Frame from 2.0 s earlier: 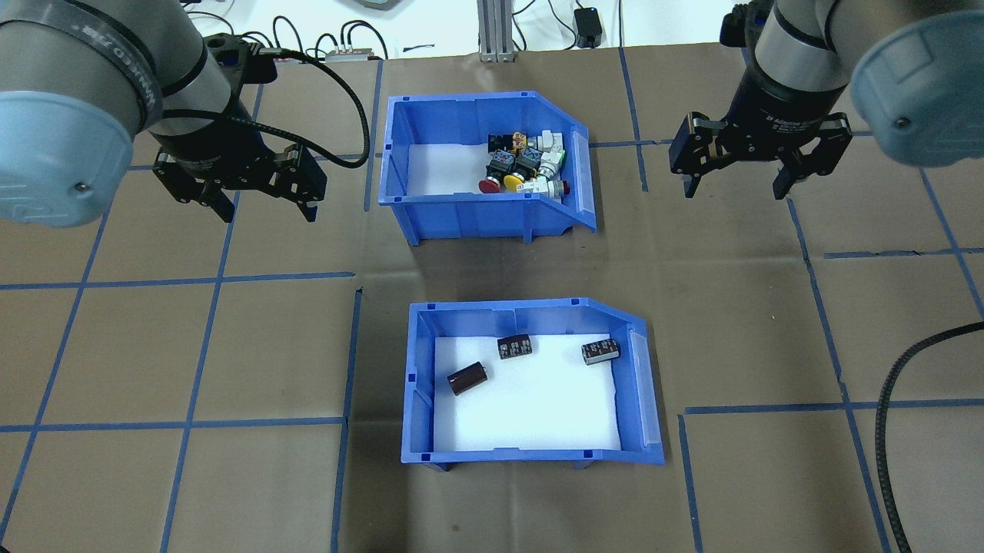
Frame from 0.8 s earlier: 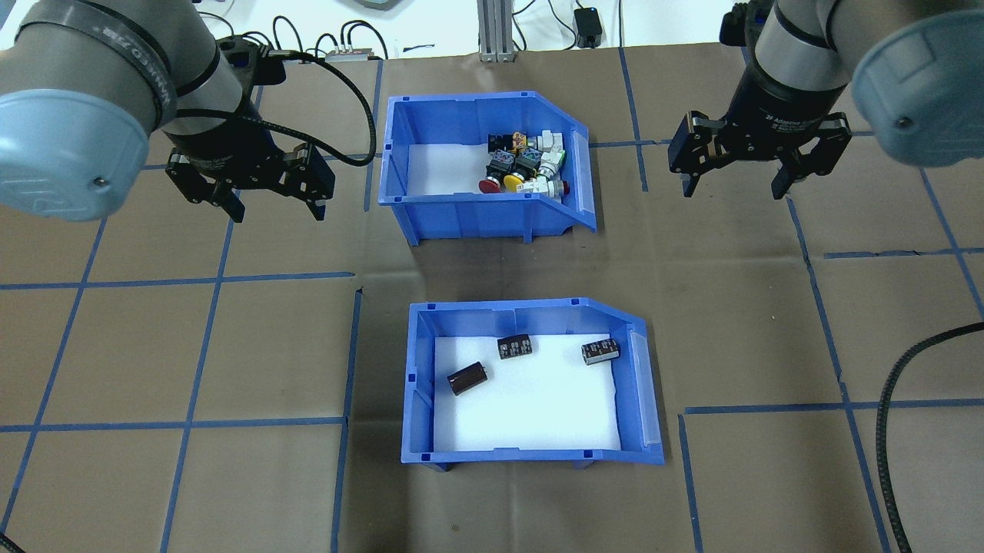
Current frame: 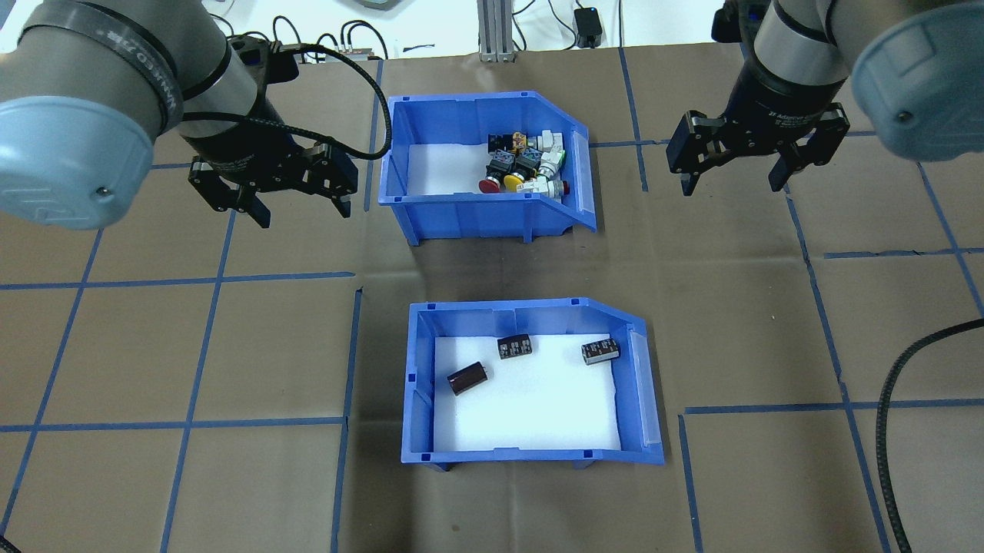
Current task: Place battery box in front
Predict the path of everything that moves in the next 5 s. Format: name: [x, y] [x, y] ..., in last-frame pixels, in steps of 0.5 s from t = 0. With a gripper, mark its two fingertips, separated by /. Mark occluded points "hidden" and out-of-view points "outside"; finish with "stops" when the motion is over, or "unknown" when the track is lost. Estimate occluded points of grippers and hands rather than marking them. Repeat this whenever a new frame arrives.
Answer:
blue bin with black batteries: [530, 383] [530, 383] [530, 383] [530, 383] [530, 383] [530, 383] [530, 383] [532, 372] [516, 354] [478, 336] [438, 310]
blue bin with colorful push buttons: [486, 167] [486, 167] [486, 167] [486, 167] [486, 167] [486, 167] [486, 167] [486, 167] [487, 165] [494, 150] [560, 109]
robot's left gripper: [271, 222]/[346, 212] [303, 273]/[378, 251] [343, 378]/[405, 325] [427, 450]/[460, 374] [471, 470]/[483, 392] [488, 473]/[494, 399] [498, 459]/[500, 436] [506, 443]/[506, 443] [485, 424]/[485, 424] [445, 407]/[445, 407] [405, 384]/[405, 384]
robot's right gripper: [687, 189]/[770, 186] [682, 173]/[755, 151] [621, 152]/[670, 112] [551, 151]/[577, 100] [484, 187]/[494, 134] [458, 219]/[458, 168] [451, 242]/[450, 194] [456, 237]/[456, 203] [461, 212]/[461, 209] [472, 191]/[472, 191] [530, 147]/[530, 147]

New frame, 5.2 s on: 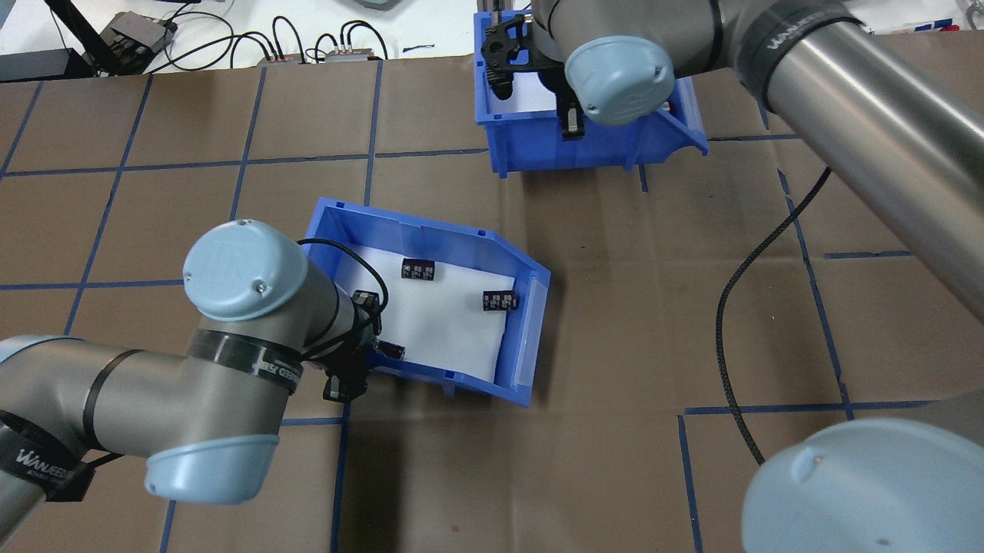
blue bin with black batteries: [423, 300] [364, 235] [383, 182] [443, 155] [488, 151] [509, 157] [514, 169] stops
blue bin with colorful push buttons: [586, 92] [683, 85] [750, 127] [777, 189] [776, 224] [773, 235] [773, 239] [766, 259] [737, 301] [685, 326] [644, 341]
robot's left gripper: [377, 363]/[377, 363] [305, 293]/[305, 293] [333, 225]/[333, 225] [413, 199]/[413, 199] [468, 196]/[468, 196] [489, 220]/[489, 168] [489, 227]/[490, 175] [432, 222]/[444, 167] [315, 209]/[366, 160] [243, 159]/[315, 143] [211, 145]/[284, 147]
robot's right gripper: [566, 129]/[566, 129] [668, 110]/[668, 110] [760, 160]/[760, 160] [783, 236]/[783, 236] [784, 285]/[784, 285] [785, 291]/[785, 291] [785, 295]/[785, 295] [777, 324]/[777, 324] [745, 362]/[745, 362] [686, 391]/[686, 391] [643, 412]/[643, 412]

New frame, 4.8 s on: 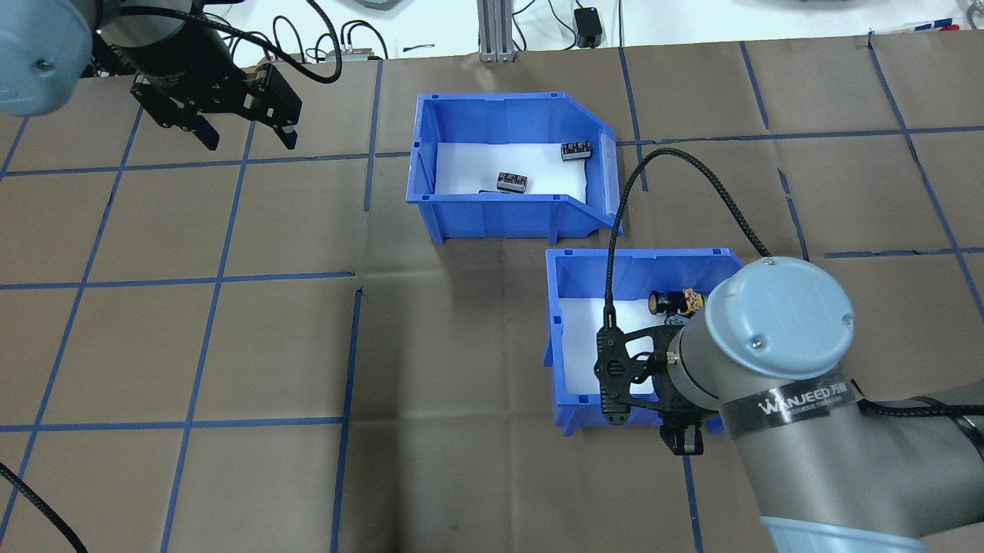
blue bin with colorful push buttons: [663, 339] [622, 344] [576, 340] [561, 348] [560, 359] stops
robot's left gripper: [219, 145]/[292, 144] [209, 148]/[282, 151] [203, 182]/[280, 183] [205, 193]/[283, 189] [209, 198]/[287, 194] [210, 199]/[287, 195] [212, 201]/[289, 196] [213, 202]/[290, 197] [214, 204]/[291, 200] [245, 207]/[321, 208] [242, 207]/[319, 211]
robot's right gripper: [660, 406]/[660, 406] [615, 412]/[615, 412] [561, 407]/[561, 407] [539, 415]/[539, 415] [544, 461]/[541, 387] [547, 458]/[545, 384] [571, 411]/[579, 335] [631, 327]/[670, 264] [698, 267]/[769, 232] [714, 232]/[801, 228] [710, 219]/[796, 222]

